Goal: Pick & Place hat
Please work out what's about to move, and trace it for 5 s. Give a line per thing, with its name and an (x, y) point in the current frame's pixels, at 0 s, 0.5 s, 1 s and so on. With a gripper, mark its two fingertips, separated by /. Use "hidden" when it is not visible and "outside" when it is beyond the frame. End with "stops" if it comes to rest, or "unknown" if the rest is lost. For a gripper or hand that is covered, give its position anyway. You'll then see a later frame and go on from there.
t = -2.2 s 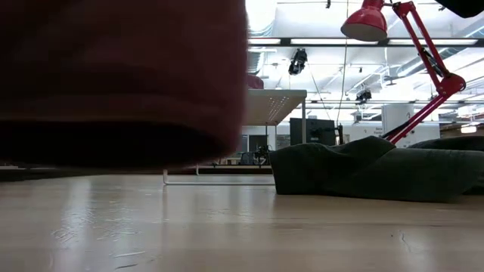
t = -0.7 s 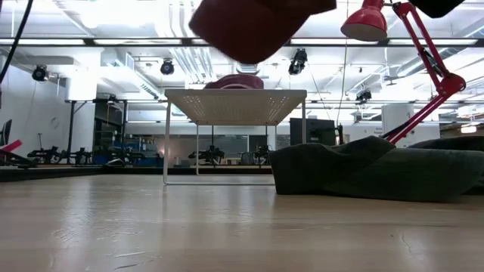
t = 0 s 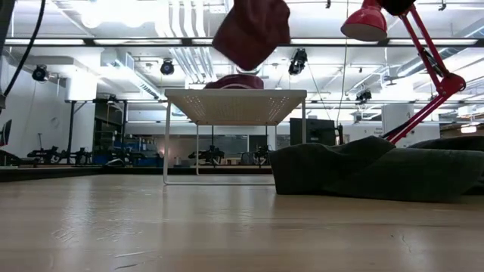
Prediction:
maroon baseball cap: (252, 27) (256, 29) (256, 39) (250, 63) (240, 69) (241, 73) (244, 65) (247, 54) (244, 50) (239, 52) (231, 68)
left gripper: outside outside (240, 3)/(242, 5) (229, 32)/(232, 34) (215, 48)/(217, 50) (216, 56)/(219, 58) (224, 35)/(227, 37) (229, 16)/(232, 17) (224, 10)/(227, 11) (216, 14)/(220, 16) (202, 47)/(206, 48)

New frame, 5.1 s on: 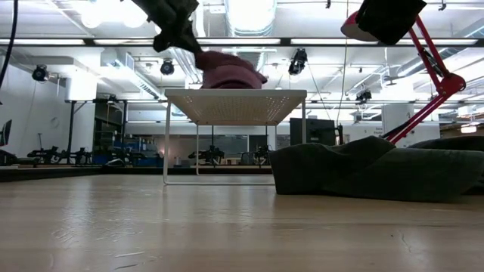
left gripper: (200, 54)/(203, 54) (199, 63)/(202, 63) (197, 70)/(204, 67) (191, 73)/(198, 70) (174, 63)/(183, 62) (177, 40)/(184, 39) (181, 17)/(185, 15) (168, 20)/(172, 12) (154, 20)/(158, 5) (153, 16)/(159, 2) (156, 20)/(162, 5)
right gripper: outside outside outside outside outside outside (409, 85)/(417, 116) (374, 92)/(380, 116) (330, 112)/(332, 122) (329, 149)/(333, 153) (327, 149)/(330, 152)

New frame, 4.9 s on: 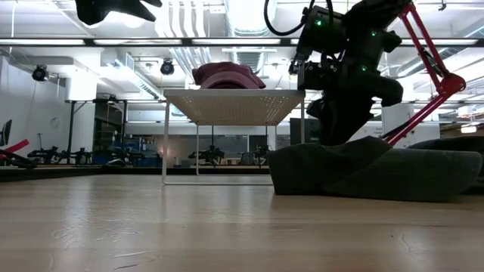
dark green baseball cap: (373, 171) (377, 169) (358, 145) (325, 83) (307, 48) (294, 20) (278, 7) (258, 13) (235, 16) (200, 4) (79, 6)
left gripper: (156, 20)/(162, 5) (156, 20)/(162, 5) (158, 27)/(164, 11) (179, 9)/(184, 2) outside outside outside outside outside outside outside
right gripper: (324, 151)/(327, 153) (338, 143)/(342, 145) (335, 88)/(339, 90) outside outside outside outside outside outside outside outside

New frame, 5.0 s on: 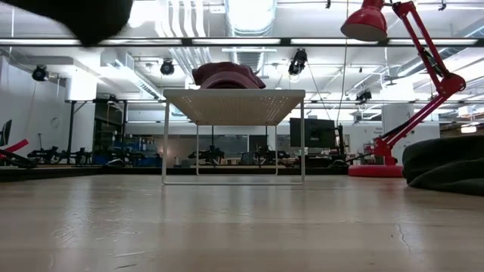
dark green baseball cap: (79, 6) (82, 9) (102, 15) (88, 15) (75, 15) (84, 23) (99, 33) (114, 43) (154, 15) (240, 6) (250, 26)

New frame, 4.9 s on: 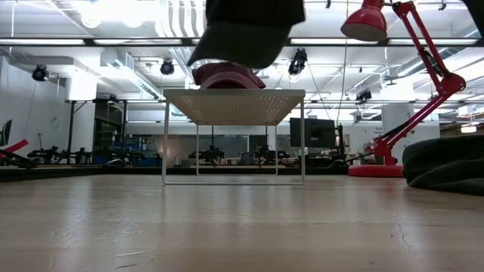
dark green baseball cap: (250, 23) (249, 36) (251, 38) (259, 44) (246, 38) (232, 33) (231, 38) (233, 42) (231, 42) (227, 45) (228, 61)
left gripper: outside outside outside outside outside outside outside outside (189, 20)/(200, 16) (194, 22)/(202, 16) (192, 30)/(201, 26)

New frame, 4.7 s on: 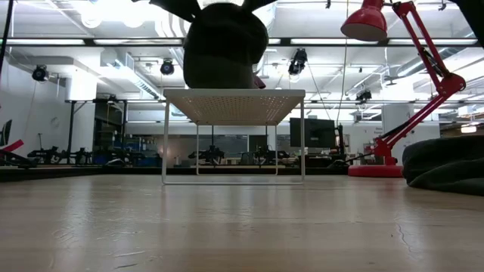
dark green baseball cap: (225, 47) (230, 70) stops
dark green baseball cap: hidden hidden hidden hidden hidden hidden hidden hidden hidden (327, 85) (307, 56)
left gripper: (196, 23)/(203, 17) (190, 35)/(200, 32) (190, 27)/(199, 23) (190, 14)/(197, 7) (189, 5)/(196, 0) outside outside outside outside outside outside
right gripper: (241, 9)/(246, 12) (241, 11)/(249, 15) (247, 1)/(254, 5) outside outside outside (457, 145)/(465, 153) outside outside outside outside

